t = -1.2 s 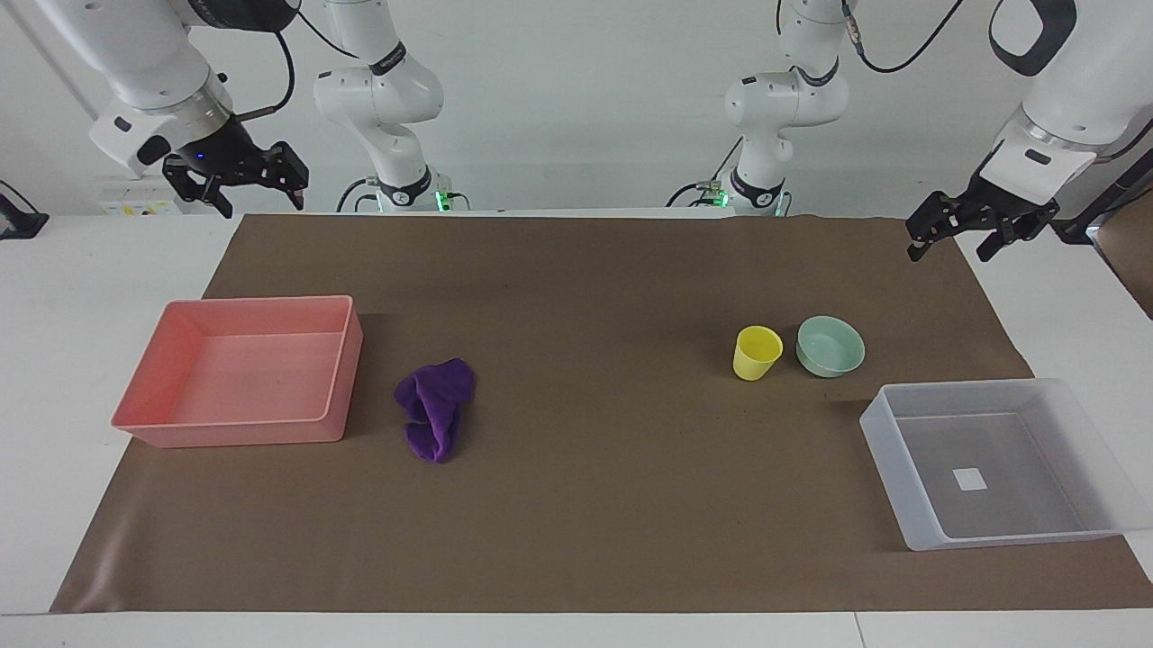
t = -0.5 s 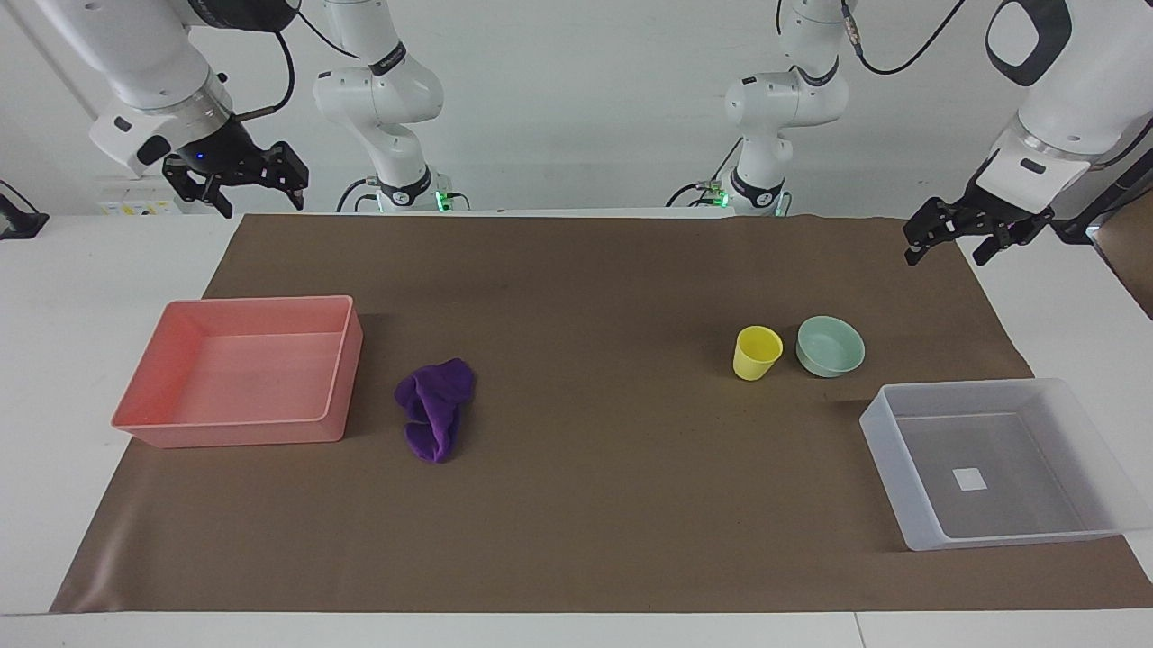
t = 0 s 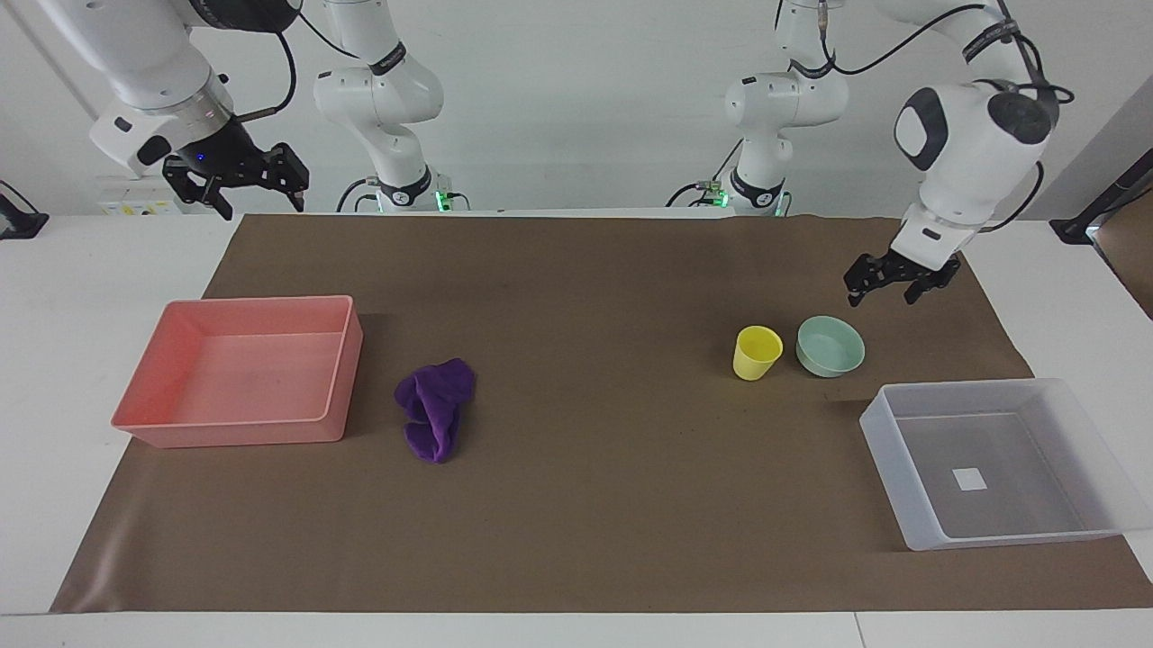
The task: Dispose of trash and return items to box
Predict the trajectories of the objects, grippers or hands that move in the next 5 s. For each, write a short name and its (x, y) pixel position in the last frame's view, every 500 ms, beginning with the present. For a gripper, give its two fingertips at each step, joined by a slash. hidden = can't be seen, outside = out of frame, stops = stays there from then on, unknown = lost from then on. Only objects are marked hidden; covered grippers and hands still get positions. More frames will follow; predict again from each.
purple cloth: (434, 407) (434, 407) (434, 407) (434, 407) (434, 409) (424, 394) (374, 349) (285, 327) (277, 348) (298, 370) (303, 374)
pale green bowl: (831, 346) (831, 346) (827, 344) (857, 321) (931, 375) (961, 455) (954, 476) stops
robot's left gripper: (854, 304)/(905, 301) (831, 331)/(875, 326) (838, 344)/(852, 342) (868, 318)/(869, 318) (967, 356)/(968, 356) (975, 457)/(976, 456) (985, 446)/(1011, 433) (862, 311)/(907, 302) (772, 325)/(813, 316) (768, 345)/(800, 336) (777, 349)/(778, 349)
robot's right gripper: (231, 214)/(297, 208) (309, 293)/(372, 285) (384, 380)/(440, 372) (406, 402)/(451, 395) (422, 404)/(436, 402) (422, 390)/(426, 390) (374, 322)/(378, 321) (258, 290)/(262, 290) (259, 324)/(265, 323) (257, 337)/(293, 336) (294, 332)/(353, 323)

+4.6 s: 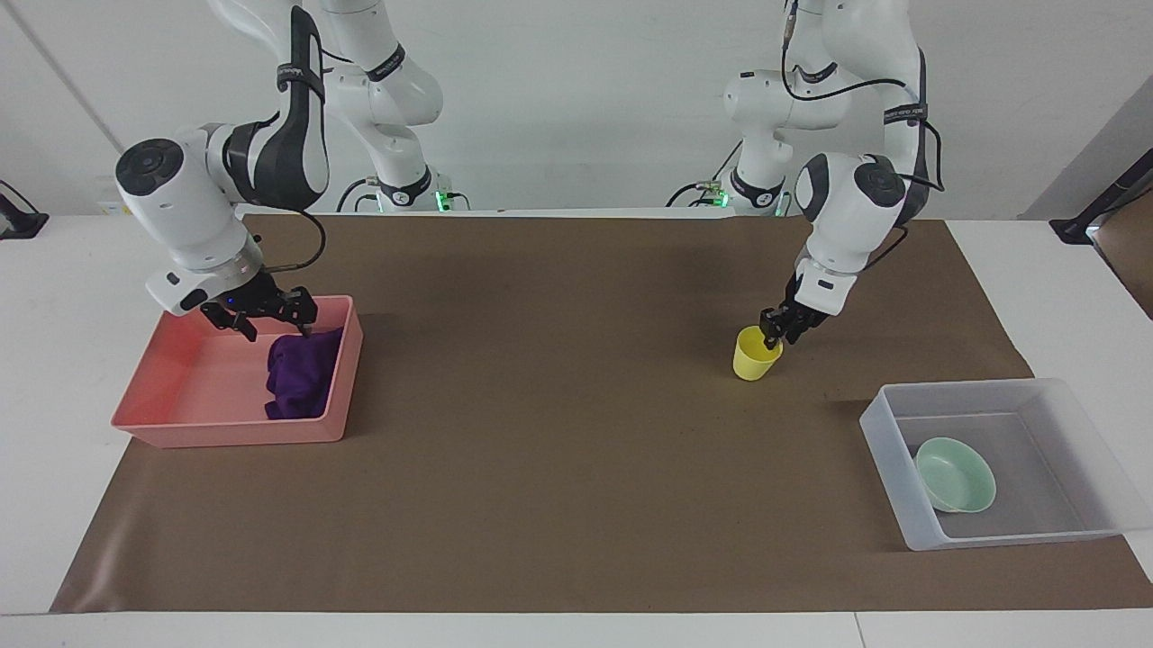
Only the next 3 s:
yellow cup: (757, 353) (778, 354) (888, 362) (983, 445) (962, 472) stops
robot's left gripper: (768, 347)/(790, 341) (781, 350)/(782, 349) (931, 343)/(932, 342) (992, 440)/(993, 439) (970, 440)/(988, 428) (874, 273)/(925, 262) (886, 233)/(943, 230)
robot's right gripper: (253, 337)/(302, 334) (306, 328)/(365, 319) (265, 268)/(331, 261) (230, 218)/(298, 212) (242, 218)/(308, 210) (253, 224)/(318, 214) (253, 225)/(318, 214)

